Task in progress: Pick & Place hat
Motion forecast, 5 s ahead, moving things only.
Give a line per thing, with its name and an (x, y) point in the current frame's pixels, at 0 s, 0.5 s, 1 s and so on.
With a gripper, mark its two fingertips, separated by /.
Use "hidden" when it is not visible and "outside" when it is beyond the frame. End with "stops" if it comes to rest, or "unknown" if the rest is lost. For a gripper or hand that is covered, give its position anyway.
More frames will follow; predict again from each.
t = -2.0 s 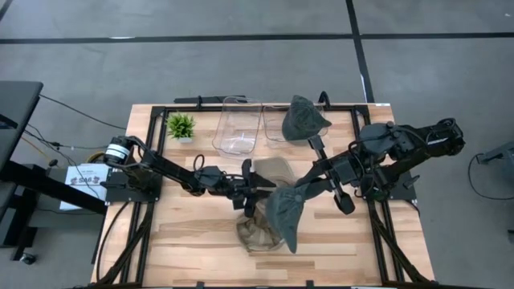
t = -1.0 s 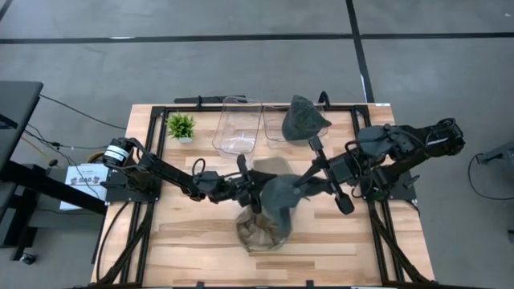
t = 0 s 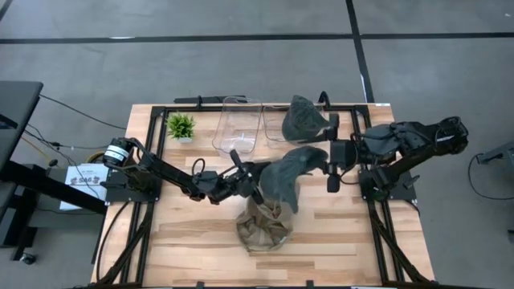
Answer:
dark green baseball cap: (288, 174) (287, 169) (285, 164) (284, 161) (283, 157) (282, 151) (281, 145) stops
robot's left gripper: (271, 163)/(271, 163) (270, 159)/(270, 159) (266, 156)/(266, 156) (264, 152)/(264, 152) (260, 148)/(260, 148) (250, 139)/(250, 139) stops
robot's right gripper: (298, 159)/(298, 145) (301, 162)/(301, 142) (302, 149)/(306, 128) (304, 158)/(306, 138) (311, 146)/(317, 127) (311, 138)/(322, 123) (309, 142)/(319, 134) (308, 139)/(315, 132) (318, 138)/(327, 129) (320, 148)/(328, 140) (305, 151)/(313, 148)

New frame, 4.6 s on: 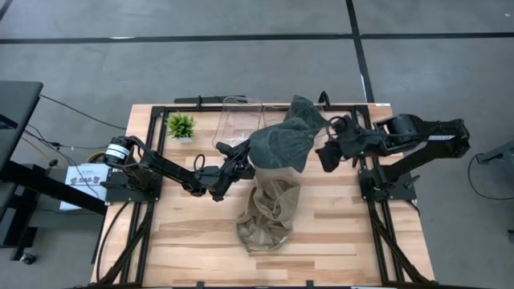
robot's right gripper: (316, 151)/(325, 144) (304, 151)/(311, 147) (303, 151)/(311, 147) (302, 144)/(310, 142) (305, 137)/(314, 136) (309, 133)/(319, 135) (307, 130)/(316, 132) (307, 128)/(317, 128) (303, 124)/(312, 124) (302, 125)/(311, 126) (299, 128)/(308, 132)

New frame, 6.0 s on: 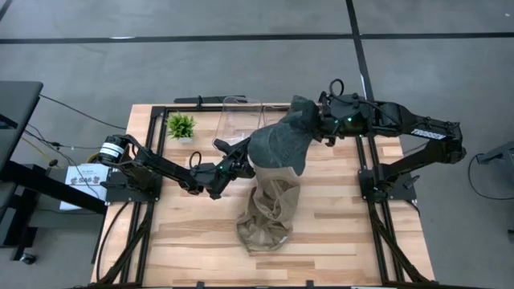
robot's right gripper: (290, 124)/(296, 130) (287, 124)/(293, 126) (285, 116)/(292, 117) (287, 114)/(294, 119) (287, 114)/(294, 119) (287, 114)/(294, 119) (288, 111)/(295, 116) (290, 108)/(295, 112) (290, 115)/(292, 117) stops

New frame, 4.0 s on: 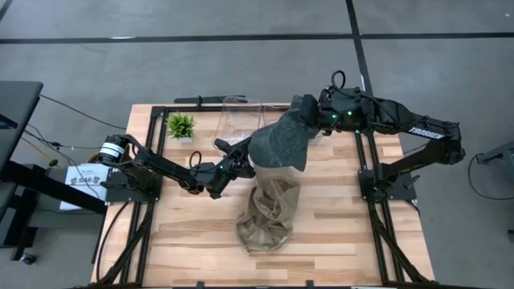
dark green baseball cap: (283, 140) (283, 140) (283, 140) (283, 139) (282, 138) (282, 137) (282, 137) (282, 137) (283, 140) (302, 130) (308, 124)
robot's left gripper: (251, 138)/(251, 139) (251, 138)/(251, 139) (251, 138)/(252, 139) (251, 138)/(252, 140) (248, 136)/(249, 137) (249, 132)/(250, 134) (249, 132)/(250, 134) (249, 132)/(250, 134) (250, 138)/(251, 140) (246, 142)/(248, 144) (228, 128)/(230, 129)
robot's right gripper: (290, 115)/(292, 117) (291, 116)/(291, 116) (290, 116)/(292, 117) (290, 115)/(292, 116) (295, 114)/(296, 115) (294, 115)/(296, 116) (294, 115)/(296, 116) (294, 115)/(295, 116) (294, 117)/(294, 117) (300, 111)/(300, 112) (314, 98)/(314, 98)

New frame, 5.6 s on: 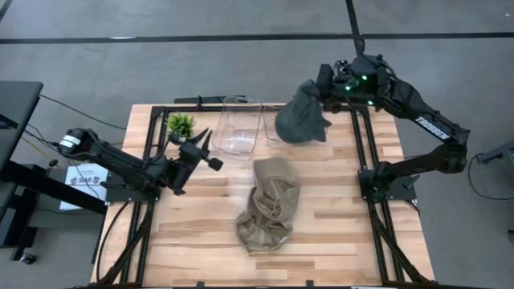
dark green baseball cap: (301, 115) (295, 114) (288, 113) (292, 114) (295, 115) (298, 116) (299, 116) (298, 116) (297, 117) (296, 120) (294, 121)
robot's left gripper: (210, 129)/(212, 131) (230, 158)/(230, 158) stops
robot's right gripper: (302, 90)/(302, 90) (285, 88)/(285, 88) (276, 92)/(276, 92) (282, 87)/(282, 87) (288, 92)/(288, 92) (290, 94)/(290, 94) (291, 93)/(291, 93) (290, 97)/(290, 97) (290, 98)/(290, 98) (287, 103)/(287, 103) (278, 111)/(278, 111)

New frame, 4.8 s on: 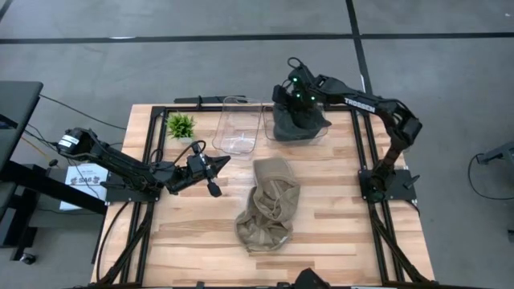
robot's right gripper: (279, 110)/(279, 110) (279, 110)/(279, 110) (279, 110)/(279, 110) (278, 111)/(278, 112) (281, 107)/(282, 108) (281, 107)/(282, 107) (279, 105)/(284, 108) (279, 99)/(288, 104) (290, 107)/(297, 105) (287, 130)/(291, 122) (297, 179)/(296, 165)

